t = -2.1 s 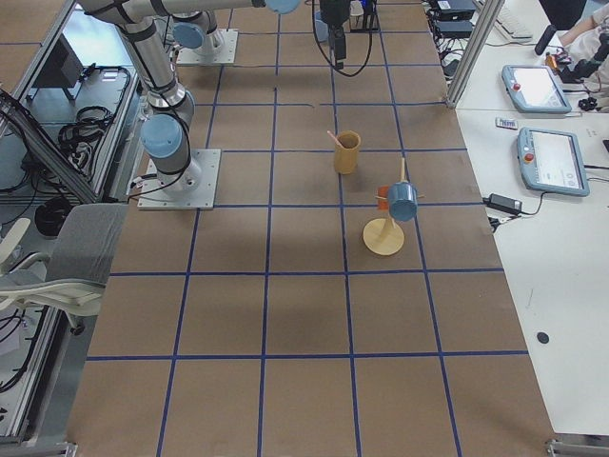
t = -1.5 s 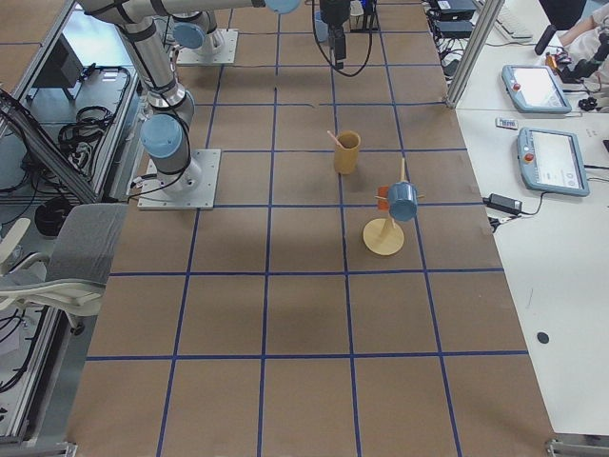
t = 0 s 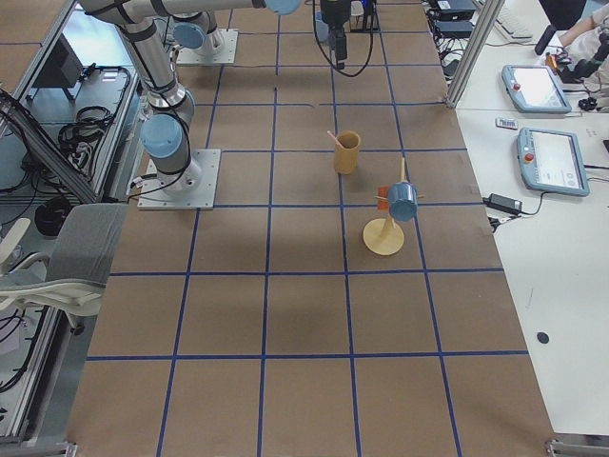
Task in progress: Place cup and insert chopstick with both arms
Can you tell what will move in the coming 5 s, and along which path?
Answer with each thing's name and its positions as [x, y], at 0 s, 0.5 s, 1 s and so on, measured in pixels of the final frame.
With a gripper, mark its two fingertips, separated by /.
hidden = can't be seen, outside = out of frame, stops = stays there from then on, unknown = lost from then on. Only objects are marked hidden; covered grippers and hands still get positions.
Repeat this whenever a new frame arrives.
robot's right gripper: [336, 51]/[341, 69] [336, 51]/[341, 69] [336, 51]/[341, 69] [336, 51]/[341, 70] [335, 53]/[340, 72] [335, 54]/[341, 73] [337, 55]/[343, 74] [336, 79]/[349, 97] [333, 104]/[349, 120] [328, 125]/[344, 141] [327, 130]/[343, 146]

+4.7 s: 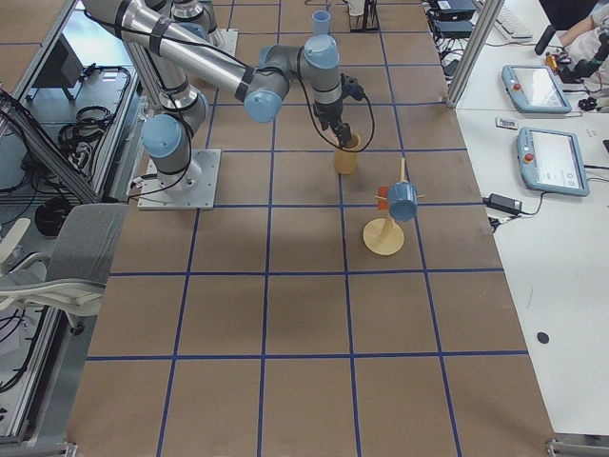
pink chopstick: [341, 147] [341, 147] [341, 147] [341, 146] [342, 140] [344, 126] [346, 110] [347, 94] [347, 80] [347, 70] [345, 70]
robot's left gripper: outside outside outside outside outside outside outside outside/[314, 3] [317, 15]/[313, 25] [321, 20]/[318, 30] [321, 25]/[320, 28]
robot's right gripper: [327, 130]/[343, 146] [328, 131]/[341, 145] [329, 135]/[336, 143] [330, 136]/[333, 139] [332, 135]/[334, 137] [336, 120]/[338, 121] [336, 96]/[338, 98] [335, 73]/[336, 75] [338, 53]/[339, 55] [335, 46]/[336, 48] [333, 45]/[334, 46]

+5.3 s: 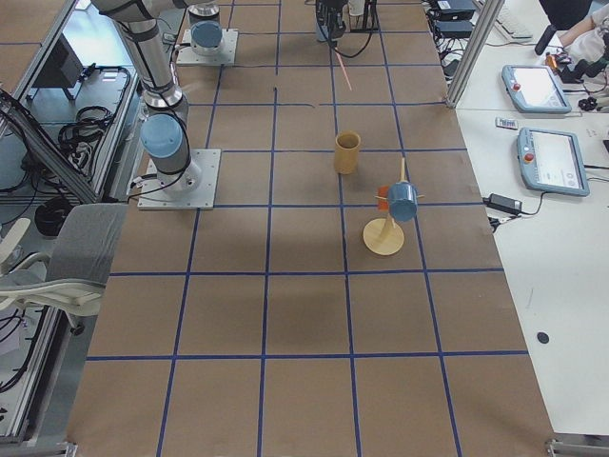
pink chopstick: [344, 70] [344, 71] [345, 73] [345, 75] [345, 76] [345, 76] [345, 76] [344, 74] [338, 71] [327, 67] [318, 65]
light blue cup: [324, 27] [324, 39] [325, 52] [325, 65] [323, 81] [322, 92] stops
robot's left gripper: [322, 23]/[322, 24] [327, 21]/[327, 21] [331, 40]/[331, 40] [326, 61]/[327, 62] [321, 83]/[321, 83] [322, 88]/[322, 89] [331, 63]/[330, 73] [324, 17]/[323, 29] outside outside outside
robot's right gripper: [332, 46]/[333, 47] [333, 46]/[334, 48] [334, 49]/[335, 51] [335, 50]/[336, 52] [335, 51]/[336, 53] [335, 51]/[336, 53] [335, 51]/[336, 53] [334, 50]/[335, 52] [327, 43]/[327, 44] [316, 38]/[316, 40] [308, 41]/[308, 43]

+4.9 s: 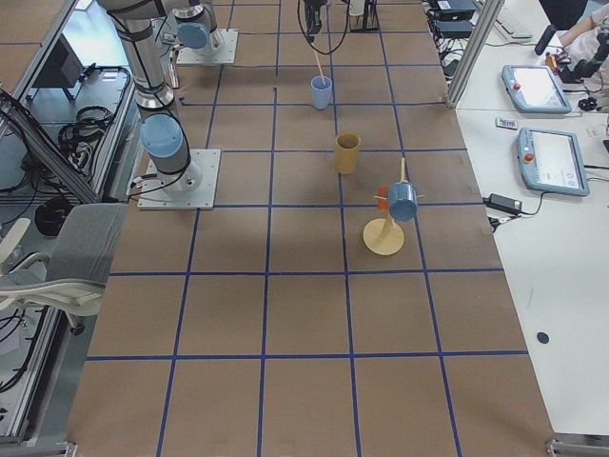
pink chopstick: [319, 64] [318, 68] [317, 71] [315, 75] [313, 79] [312, 82] stops
robot's right gripper: [309, 41]/[310, 43] [307, 41]/[308, 43] [309, 48]/[309, 49] [309, 53]/[310, 55] [312, 55]/[313, 56] [313, 52]/[314, 57] [321, 44]/[325, 53] [350, 36]/[358, 53] [352, 53]/[361, 71] [351, 54]/[360, 73] [348, 50]/[356, 69]

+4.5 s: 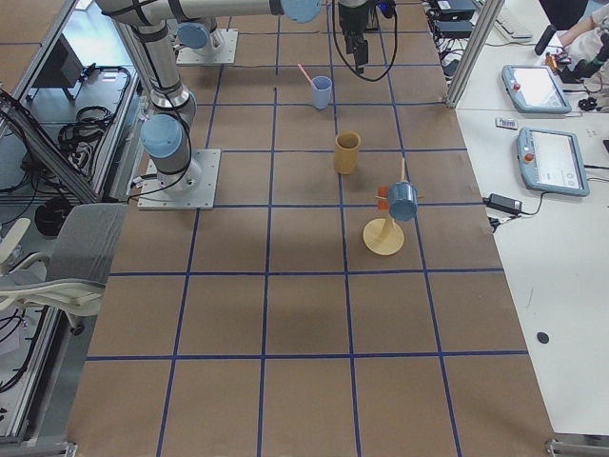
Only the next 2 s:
robot's right gripper: [351, 54]/[360, 73] [349, 51]/[356, 70] [345, 47]/[350, 67] stops

